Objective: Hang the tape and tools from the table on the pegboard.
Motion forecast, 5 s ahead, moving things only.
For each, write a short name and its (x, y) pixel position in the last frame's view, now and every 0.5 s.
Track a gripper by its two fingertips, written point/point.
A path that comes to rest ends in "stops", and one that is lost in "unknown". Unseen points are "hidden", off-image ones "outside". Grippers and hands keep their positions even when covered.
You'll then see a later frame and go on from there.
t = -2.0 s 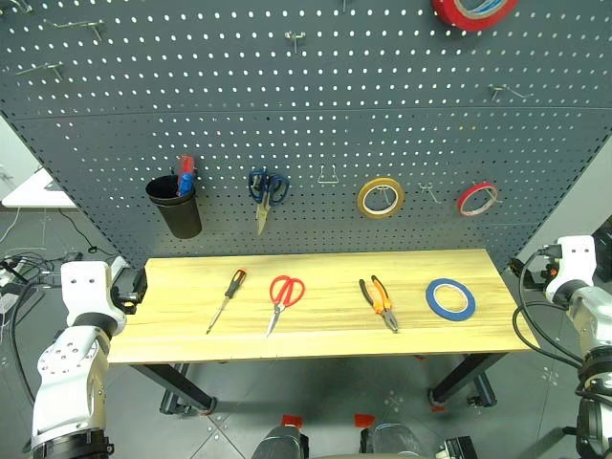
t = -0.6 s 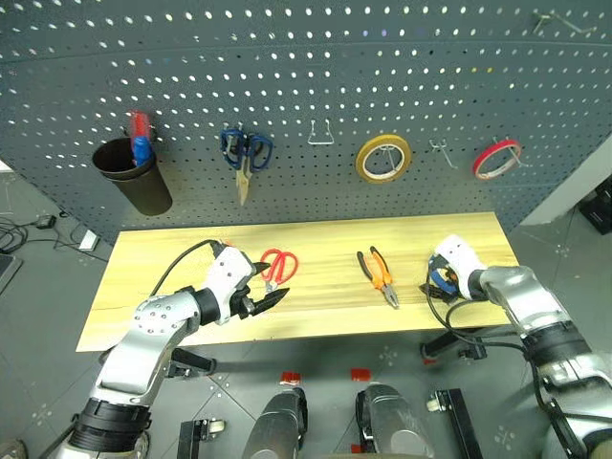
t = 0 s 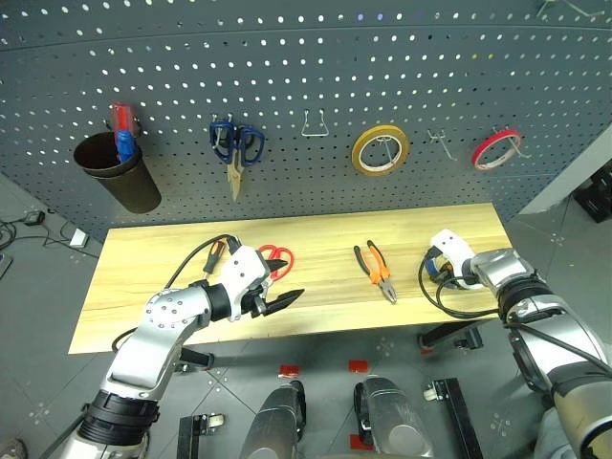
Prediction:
blue tape roll: (446, 266) (462, 221) (458, 169) (446, 155) (432, 153) (423, 150) (422, 146) (424, 145) (420, 146) (417, 146) (434, 142)
orange and black pliers: (377, 270) (381, 269) (377, 267) (374, 266) (371, 264) (366, 261) (365, 259) (367, 243) (327, 140) (281, 50) (263, 40)
red-handled scissors: (272, 271) (275, 271) (272, 271) (268, 272) (264, 270) (259, 269) (257, 266) (258, 265) (257, 265) (256, 265) (263, 257)
black and orange screwdriver: (208, 269) (211, 267) (208, 268) (204, 270) (201, 270) (197, 270) (195, 267) (194, 266) (194, 264) (193, 264) (200, 256)
left gripper: (289, 262)/(305, 290) (291, 237)/(311, 263) (307, 203)/(328, 229) (288, 219)/(309, 246) (252, 258)/(271, 284) (236, 275)/(252, 302) (240, 275)/(257, 301) (236, 265)/(258, 287) (199, 237)/(230, 250) (192, 209)/(226, 219) (205, 200)/(238, 209)
right gripper: (441, 267)/(432, 278) (456, 241)/(452, 247) (451, 193)/(446, 198) (428, 197)/(416, 204) (397, 225)/(375, 236) (373, 245)/(350, 256) (371, 262)/(358, 267) (372, 250)/(362, 253) (335, 161)/(324, 165) (290, 70)/(279, 75) (271, 63)/(258, 68)

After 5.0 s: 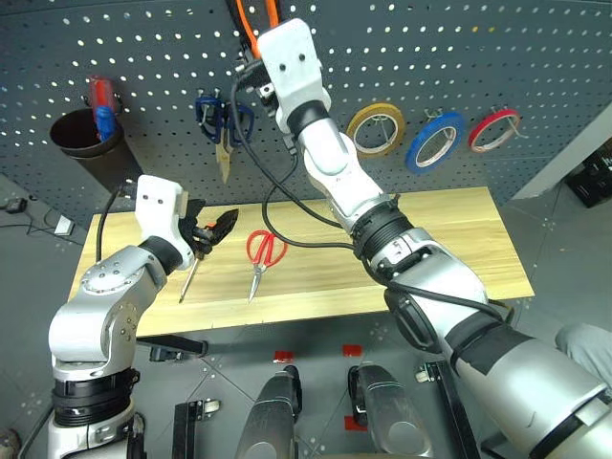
blue tape roll: (434, 142) (447, 138) (447, 135) (444, 136) (440, 140) (433, 146) (427, 153) (422, 163) (414, 166) (408, 171) (402, 171)
orange and black pliers: (263, 40) (292, 26) (301, 50) (306, 72) (311, 84) (308, 96) (307, 106) (307, 119) (300, 125) (300, 132) (296, 134)
red-handled scissors: (263, 257) (266, 253) (265, 251) (263, 253) (264, 255) (263, 260) (264, 265) (263, 272) (241, 254) (216, 198) (217, 180)
black and orange screwdriver: (200, 256) (201, 251) (199, 249) (199, 251) (200, 253) (199, 258) (202, 262) (203, 269) (198, 276) (201, 280) (199, 282)
left gripper: (205, 200)/(238, 209) (213, 192)/(246, 203) (220, 192)/(252, 203) (221, 218)/(254, 227) (219, 250)/(254, 257) (228, 270)/(260, 275) (245, 282)/(272, 283) (250, 288)/(260, 289) (231, 277)/(236, 278) (207, 225)/(213, 225) (206, 207)/(212, 208)
right gripper: (271, 63)/(258, 68) (298, 50)/(287, 54) (309, 74)/(297, 77) (318, 134)/(299, 148) (329, 198)/(301, 224) (328, 236)/(302, 269) (319, 250)/(296, 283) (320, 258)/(303, 293) (319, 251)/(305, 294) (317, 206)/(294, 251) (313, 190)/(288, 234)

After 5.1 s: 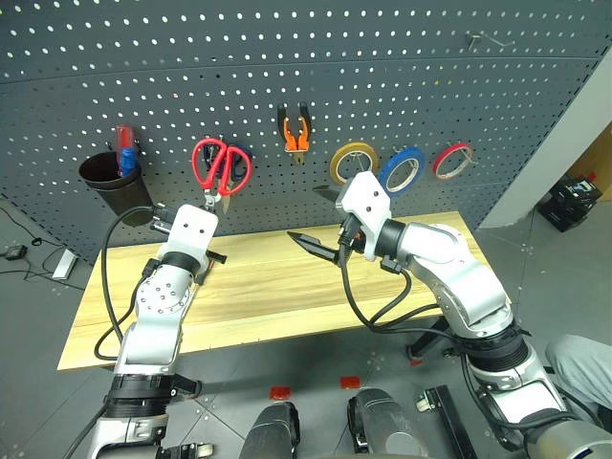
blue tape roll: (401, 171) (391, 169) (397, 153) (412, 134) (420, 125) (418, 142) (410, 171) (392, 174) (372, 174) (364, 173) (363, 179)
orange and black pliers: (295, 134) (280, 135) (277, 113) (279, 86) (282, 72) (292, 92) (304, 129) (287, 138) (264, 141) (255, 142) (256, 150)
red-handled scissors: (218, 179) (211, 179) (200, 164) (193, 144) (191, 133) (206, 145) (230, 169) (215, 178) (194, 185) (185, 187) (187, 194)
black and orange screwdriver: (198, 282) (189, 286) (183, 277) (182, 264) (174, 260) (131, 257) (56, 178) (52, 101) (53, 94) (40, 123) (47, 160)
left gripper: (208, 206)/(213, 207) (196, 241)/(231, 246) (183, 256)/(215, 260) (174, 252)/(203, 253) (173, 252)/(183, 253) (129, 249)/(138, 250) (52, 169)/(63, 169) (48, 92)/(59, 92) (50, 92)/(62, 92) (39, 123)/(51, 124) (21, 143)/(50, 137)
right gripper: (313, 188)/(287, 232) (313, 189)/(287, 232) (296, 212)/(272, 253) (273, 230)/(250, 273) (259, 239)/(237, 284) (260, 227)/(235, 275) (252, 211)/(225, 261) (253, 185)/(224, 234) (254, 174)/(225, 222) stops

